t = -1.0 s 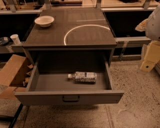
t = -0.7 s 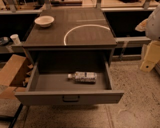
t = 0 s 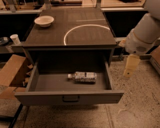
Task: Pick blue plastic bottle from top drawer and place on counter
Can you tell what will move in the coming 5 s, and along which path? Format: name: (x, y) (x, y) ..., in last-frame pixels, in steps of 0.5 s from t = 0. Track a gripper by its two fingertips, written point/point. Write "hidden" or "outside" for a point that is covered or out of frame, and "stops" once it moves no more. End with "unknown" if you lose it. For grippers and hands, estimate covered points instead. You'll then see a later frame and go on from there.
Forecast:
clear plastic bottle: (84, 77) (84, 77) (84, 77) (84, 77) (84, 77) (83, 77) (83, 77) (85, 74) (89, 67) (90, 58) (91, 49)
robot gripper: (126, 79)/(119, 45) (113, 84)/(108, 55) (105, 85)/(101, 59) (101, 84)/(96, 58) (96, 83)/(91, 58) (92, 82)/(88, 64) (88, 81)/(86, 71) (90, 79)/(88, 68) (95, 73)/(92, 62) (95, 65)/(94, 53) (95, 57)/(95, 44)

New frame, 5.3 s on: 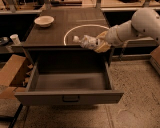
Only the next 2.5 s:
clear plastic bottle: (92, 43) (91, 36) (91, 29) (90, 25) (90, 27) (90, 29)
robot gripper: (95, 51)/(96, 38) (94, 44)/(95, 33) (93, 37)/(94, 28) (92, 33)/(93, 25) (91, 34)/(93, 26) (90, 35)/(93, 27)

